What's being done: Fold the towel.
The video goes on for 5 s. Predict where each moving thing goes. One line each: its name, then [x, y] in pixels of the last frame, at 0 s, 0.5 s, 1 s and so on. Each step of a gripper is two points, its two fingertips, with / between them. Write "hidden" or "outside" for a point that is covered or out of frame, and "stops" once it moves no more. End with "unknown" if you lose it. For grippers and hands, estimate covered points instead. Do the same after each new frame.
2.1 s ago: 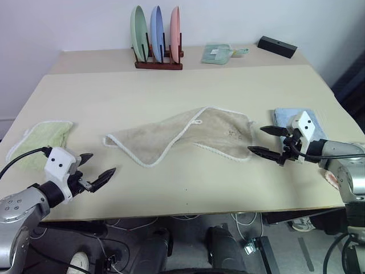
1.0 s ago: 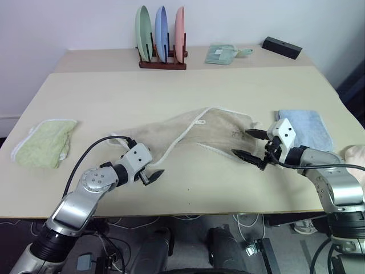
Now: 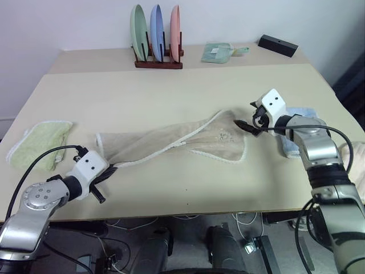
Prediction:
beige towel with white trim: [180, 140] [176, 141] [178, 137] [175, 136] [167, 145] [169, 145] [169, 145] [170, 142] [161, 116] [154, 98] [160, 126]
left gripper: [115, 166]/[118, 167] [113, 168]/[116, 170] [110, 160]/[113, 162] [103, 149]/[106, 150] [103, 151]/[107, 153] [107, 152]/[111, 154] [109, 154]/[113, 155] [103, 152]/[106, 154] [82, 122]/[85, 124] [67, 105]/[71, 107] [81, 127]/[84, 129]
right gripper: [250, 103]/[233, 120] [232, 106]/[216, 117] [230, 101]/[223, 106] [231, 112]/[229, 116] [230, 149]/[228, 158] [230, 153]/[228, 166] [229, 159]/[229, 165] [236, 149]/[235, 152] [239, 111]/[239, 114] [240, 89]/[239, 91] [234, 108]/[233, 111]

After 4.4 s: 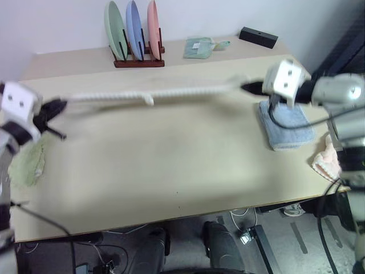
beige towel with white trim: [153, 92] [159, 120] [165, 148] [165, 148] [166, 148] [167, 147] [168, 147] [179, 147] stops
left gripper: [64, 100]/[68, 102] [78, 123]/[81, 124] [91, 145]/[95, 147] [76, 137]/[92, 142] [91, 136]/[110, 145] [133, 143]/[148, 156] [174, 150]/[186, 168] [182, 152]/[194, 171] [181, 153]/[193, 171] [176, 153]/[189, 169] [157, 151]/[172, 162]
right gripper: [241, 85]/[240, 87] [235, 104]/[234, 107] [230, 123]/[229, 127] [239, 106]/[233, 119] [247, 108]/[240, 120] [243, 122]/[239, 130] [239, 135]/[239, 140] [241, 134]/[242, 137] [216, 146]/[213, 150] [207, 143]/[201, 153] [222, 120]/[220, 125]

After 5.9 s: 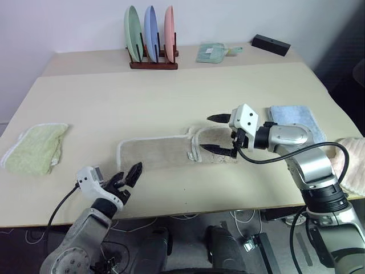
beige towel with white trim: [179, 149] [180, 149] [178, 146] [175, 143] [176, 147] [178, 149] [177, 149] [175, 150] [175, 150] [178, 140] [278, 111]
left gripper: [123, 172]/[141, 162] [125, 158]/[130, 155] [144, 147]/[147, 147] [168, 135]/[171, 137] [192, 148]/[196, 152] [164, 129]/[169, 132] [156, 127]/[161, 130] [153, 130]/[158, 132] [138, 143]/[143, 146] [138, 147]/[143, 150] [158, 138]/[163, 142]
right gripper: [206, 118]/[199, 145] [204, 127]/[198, 154] [208, 131]/[202, 158] [213, 134]/[206, 159] [227, 135]/[218, 159] [224, 131]/[221, 139] [213, 125]/[208, 132] [215, 129]/[203, 141] [194, 146]/[192, 151] [194, 136]/[196, 139] [291, 111]/[291, 115]

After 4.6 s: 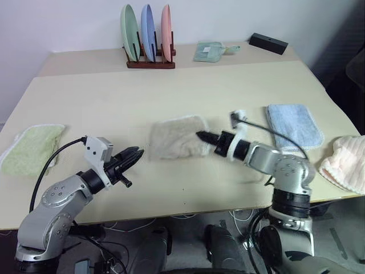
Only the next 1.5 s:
beige towel with white trim: [179, 138] [303, 104] [303, 119] [301, 119]
left gripper: [139, 147]/[144, 150] [163, 136]/[168, 140] [167, 140]/[172, 143] [132, 126]/[137, 127]
right gripper: [196, 133]/[198, 136] [315, 105]/[314, 110] [313, 128]/[315, 136] [290, 92]/[265, 106]

